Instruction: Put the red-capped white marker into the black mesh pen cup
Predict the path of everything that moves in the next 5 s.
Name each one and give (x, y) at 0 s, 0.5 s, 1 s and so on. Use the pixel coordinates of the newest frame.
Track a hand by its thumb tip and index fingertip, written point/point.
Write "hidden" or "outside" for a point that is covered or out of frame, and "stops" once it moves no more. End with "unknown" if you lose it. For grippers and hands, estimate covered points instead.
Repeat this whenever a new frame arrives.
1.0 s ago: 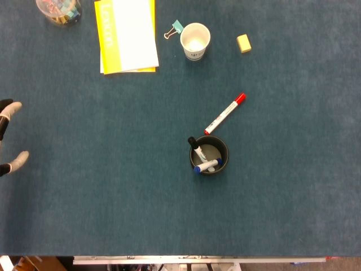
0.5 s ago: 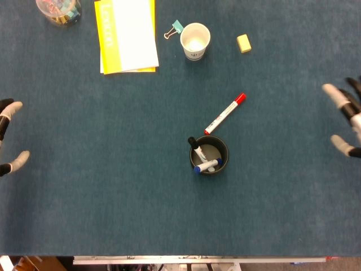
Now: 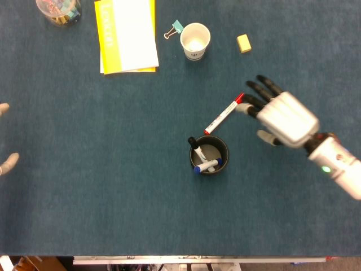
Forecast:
red-capped white marker: (225, 114) (225, 114) (225, 114) (225, 114) (226, 114) (230, 111) (225, 112) (221, 146) (215, 159) (214, 163) (215, 163)
left robot hand: (16, 155)/(7, 106) (8, 156)/(0, 107) (6, 156)/(0, 107) (3, 156)/(0, 107) (1, 157)/(0, 107) (2, 157)/(0, 107) (7, 157)/(0, 107) (8, 157)/(0, 108) (5, 158)/(0, 108) (4, 157)/(0, 108) (6, 155)/(0, 106)
right robot hand: (259, 133)/(237, 108) (224, 128)/(213, 123) (217, 127)/(208, 123) (216, 126)/(205, 120) (216, 126)/(208, 121) (221, 124)/(212, 119) (219, 124)/(214, 117) (220, 156)/(214, 146) (213, 166)/(206, 157) (221, 160)/(204, 136) (277, 131)/(260, 98)

